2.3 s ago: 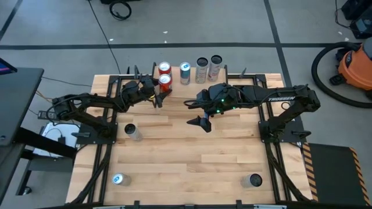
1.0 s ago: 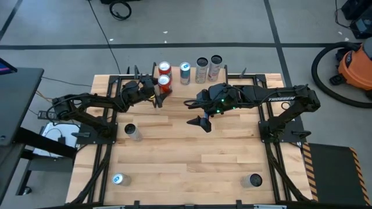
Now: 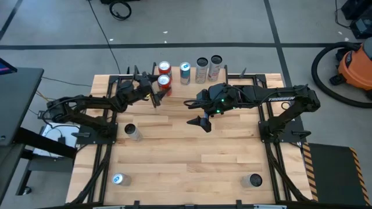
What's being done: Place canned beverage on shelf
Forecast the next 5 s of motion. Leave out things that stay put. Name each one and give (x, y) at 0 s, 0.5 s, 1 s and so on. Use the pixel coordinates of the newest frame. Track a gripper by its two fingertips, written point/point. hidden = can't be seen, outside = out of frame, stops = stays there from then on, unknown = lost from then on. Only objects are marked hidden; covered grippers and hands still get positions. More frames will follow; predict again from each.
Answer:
robot's left gripper: (165, 75)/(171, 87) (162, 69)/(169, 82) (173, 68)/(179, 83) (159, 63)/(168, 76) (154, 68)/(165, 79) (157, 75)/(167, 84) (159, 77)/(170, 86) (159, 77)/(171, 86) (159, 78)/(170, 87) (160, 78)/(168, 85) (161, 79)/(167, 88)
robot's right gripper: (187, 123)/(188, 109) (186, 123)/(188, 109) (186, 122)/(187, 108) (185, 122)/(186, 108) (183, 120)/(184, 106) (180, 115)/(182, 100) stops

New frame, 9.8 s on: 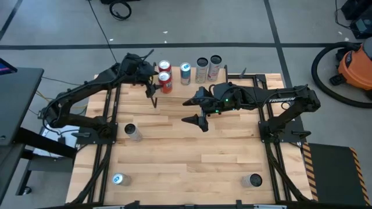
robot's left gripper: (160, 74)/(164, 86) (160, 69)/(165, 81) (163, 68)/(169, 80) (165, 70)/(171, 81) (164, 72)/(170, 83) (163, 72)/(168, 83) (163, 73)/(168, 83) (164, 73)/(166, 84) (161, 73)/(163, 84) (165, 76)/(164, 87) (164, 76)/(163, 88)

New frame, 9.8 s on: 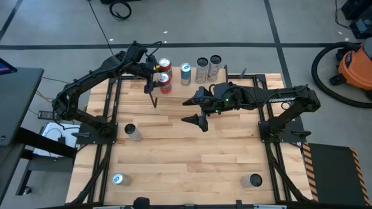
robot's left gripper: (165, 73)/(165, 86) (166, 69)/(166, 83) (162, 76)/(162, 89) (163, 73)/(164, 87) (168, 85)/(167, 100) (167, 90)/(168, 105) (166, 88)/(169, 102) (162, 85)/(166, 98) (165, 88)/(168, 102) (164, 84)/(168, 97) (160, 82)/(165, 95)
robot's right gripper: (181, 120)/(182, 105) (181, 120)/(182, 105) (181, 120)/(182, 105) (181, 119)/(182, 105) (179, 114)/(180, 99) (178, 109)/(180, 94) stops

